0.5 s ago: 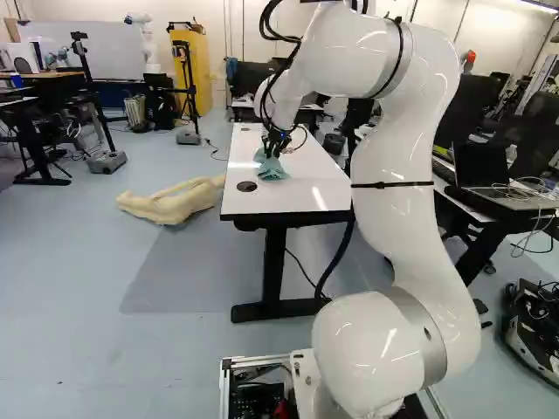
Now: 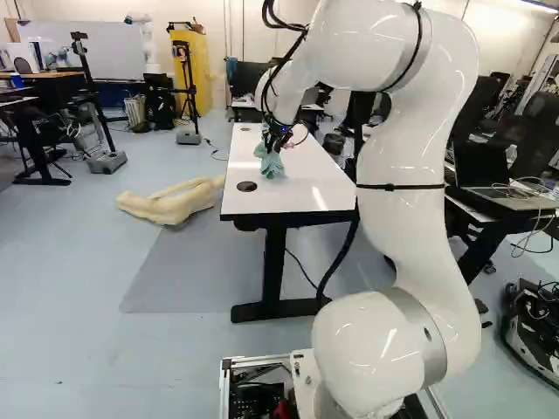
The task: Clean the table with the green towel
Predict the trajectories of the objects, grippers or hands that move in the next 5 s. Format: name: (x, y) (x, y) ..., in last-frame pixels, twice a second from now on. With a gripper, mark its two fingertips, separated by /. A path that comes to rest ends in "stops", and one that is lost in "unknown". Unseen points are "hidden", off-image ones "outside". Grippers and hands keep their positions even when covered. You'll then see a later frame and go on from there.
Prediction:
green towel: (270, 161) (271, 167) (272, 172) (273, 175) (273, 175) (264, 176) (255, 177) (248, 180) (250, 188) stops
robot's right gripper: (270, 155)/(274, 154) (271, 159)/(275, 158) (273, 163)/(277, 163) (273, 167)/(278, 166) (273, 167)/(277, 166) (264, 168)/(268, 167) (253, 169)/(258, 168) (245, 170)/(253, 169) (234, 169)/(265, 164) (237, 167)/(270, 162) (250, 161)/(283, 158)

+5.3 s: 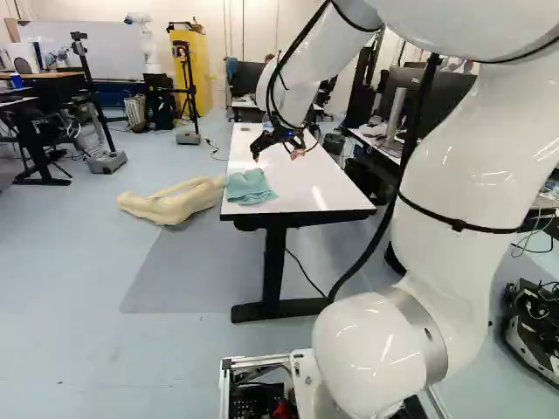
robot's right gripper: (258, 161)/(291, 158) (272, 160)/(305, 159) (285, 161)/(319, 160) (297, 162)/(331, 163) (296, 163)/(331, 164) (295, 166)/(329, 166) (293, 170)/(327, 170) (291, 175)/(326, 175) (290, 181)/(325, 180) (289, 186)/(326, 184) (289, 189)/(327, 187)

